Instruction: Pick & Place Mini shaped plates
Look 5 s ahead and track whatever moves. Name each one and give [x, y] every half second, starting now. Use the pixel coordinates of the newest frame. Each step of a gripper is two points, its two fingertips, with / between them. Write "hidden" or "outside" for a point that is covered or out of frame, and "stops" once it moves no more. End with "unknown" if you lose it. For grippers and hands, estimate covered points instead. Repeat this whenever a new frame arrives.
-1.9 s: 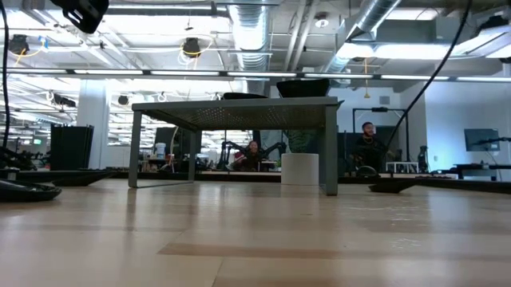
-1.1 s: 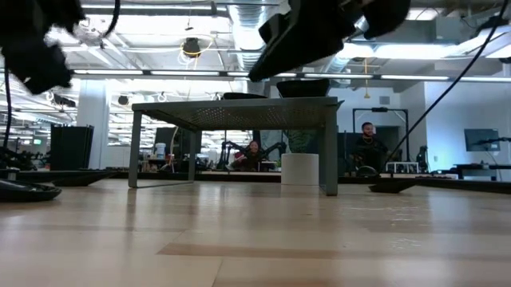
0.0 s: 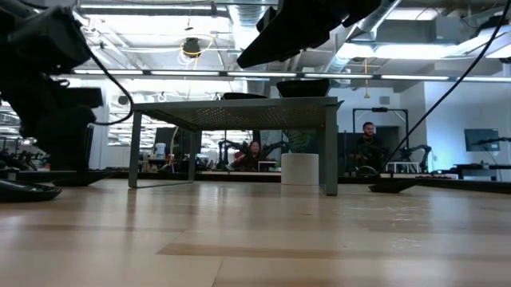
black leaf-shaped mini plate: [81, 178] [81, 178] [83, 178] [120, 148] [156, 117] [185, 94] [185, 97] [185, 98] [182, 98] stops
robot's left gripper: [84, 171]/[88, 172] [76, 185]/[79, 186] [81, 178]/[81, 178] [55, 104]/[54, 103] [161, 42]/[161, 42] [179, 98]/[179, 97] [178, 99]/[178, 99] [180, 102]/[180, 102] [182, 93]/[181, 94] [189, 85]/[189, 86] [187, 90]/[186, 90]

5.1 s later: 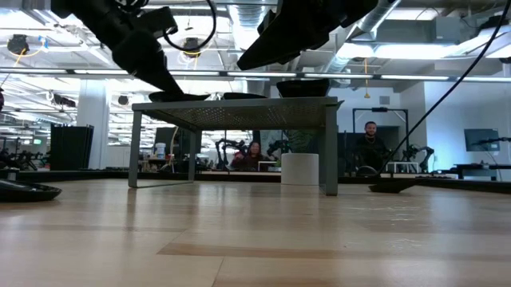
glossy black mini plate: [21, 191] [21, 191] [21, 191] [21, 191] [21, 191] [21, 191] [21, 191] [21, 191] [26, 190] [43, 185] [63, 168]
robot's left gripper: [184, 96]/[183, 96] [184, 96]/[183, 97] [186, 93]/[186, 93] [193, 83]/[193, 83] [196, 81]/[197, 81] [142, 27]/[133, 14] outside [42, 169]/[31, 168] [31, 189]/[21, 189] [36, 188]/[36, 188] [108, 147]/[108, 147]
robot's right gripper: [242, 63]/[239, 66] [242, 63]/[239, 66] [242, 63]/[239, 66] [241, 63]/[239, 66] [241, 63]/[239, 66] [240, 67]/[238, 69] [235, 63]/[234, 65] [227, 51]/[226, 54] [232, 65]/[230, 68] [228, 61]/[227, 64] [200, 12]/[200, 19]

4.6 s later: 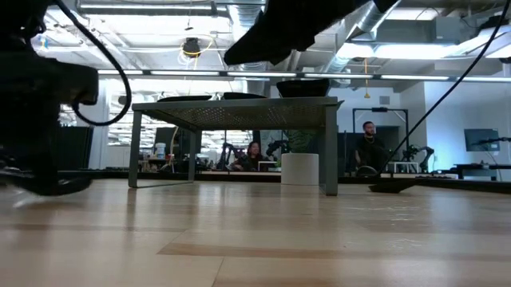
glossy black mini plate: [46, 184] [68, 164] [89, 144] [103, 133] [104, 134] [107, 135] [112, 136] hidden hidden hidden hidden
robot's left gripper: [52, 184]/[52, 184] [109, 146]/[109, 146] [113, 141]/[113, 140] [114, 140]/[114, 139] [116, 139]/[116, 138] [119, 141]/[121, 134] [127, 65]/[123, 56] outside outside outside outside
robot's right gripper: [227, 59]/[226, 62] [180, 4]/[179, 10] [80, 90]/[87, 87] [104, 126]/[107, 119] [116, 133]/[116, 133] [120, 135]/[120, 135] [134, 115]/[134, 115] outside outside outside outside

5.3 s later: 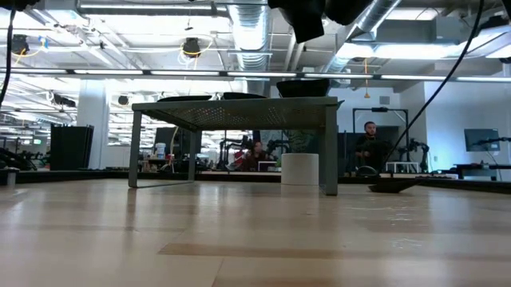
glossy black mini plate: hidden hidden hidden hidden hidden [182, 4] [182, 45] [179, 81] [179, 90] [181, 96] [181, 97]
robot's left gripper: outside outside outside outside outside outside [184, 39]/[184, 38] [182, 80]/[182, 80] [181, 82]/[181, 82] [182, 83]/[183, 81] [170, 27]/[165, 18]

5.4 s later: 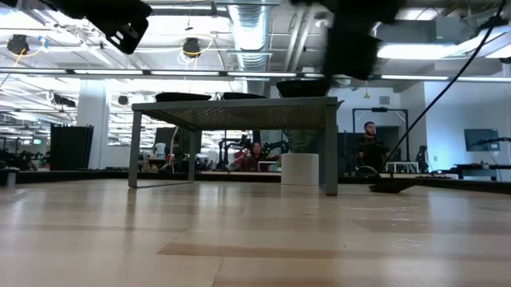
black teardrop mini plate: [393, 186] [393, 186] [393, 186] [393, 186] [399, 185] [409, 181] [354, 131] [275, 85] [234, 89] [210, 89] [210, 153]
robot's left gripper: [145, 10]/outside [153, 11]/[144, 1] outside outside outside outside outside [201, 13]/[192, 1] [203, 21]/[185, 1] [190, 72]/[172, 58] [182, 69]/[179, 66]
robot's right gripper: [312, 56]/[311, 73] [434, 132]/[437, 128] [407, 165]/[408, 160] [387, 184]/[390, 179] [402, 194]/[405, 189] [417, 194]/[417, 194] [386, 129]/[385, 129] [296, 98]/[296, 98] [272, 131]/[272, 131] [223, 97]/[223, 97] [219, 100]/[218, 99]

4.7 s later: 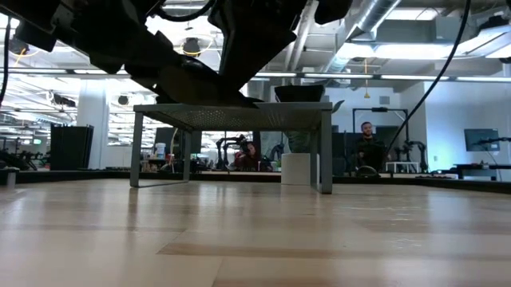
black teardrop mini plate: [204, 87] [217, 178] [240, 191] [237, 190] [227, 182] [216, 174] [202, 147] [182, 66] [184, 75] [180, 94] [180, 97]
robot's left gripper: [187, 71]/[173, 60] [175, 80]/[175, 79] [194, 132]/[178, 135] [228, 175]/[210, 187] [226, 182]/[217, 187] [214, 185]/[214, 185] [203, 129]/[203, 129] [182, 41]/[182, 41] [187, 65]/[187, 65] [184, 85]/[184, 85] [185, 84]/[187, 84]
robot's right gripper: [222, 97]/[221, 97] [218, 101]/[216, 100] [249, 93]/[245, 93] [273, 71]/[269, 73] [276, 70]/[272, 72] [276, 70]/[271, 73] [275, 70]/[271, 72] [267, 59]/[265, 63] [262, 57]/[260, 61] stops

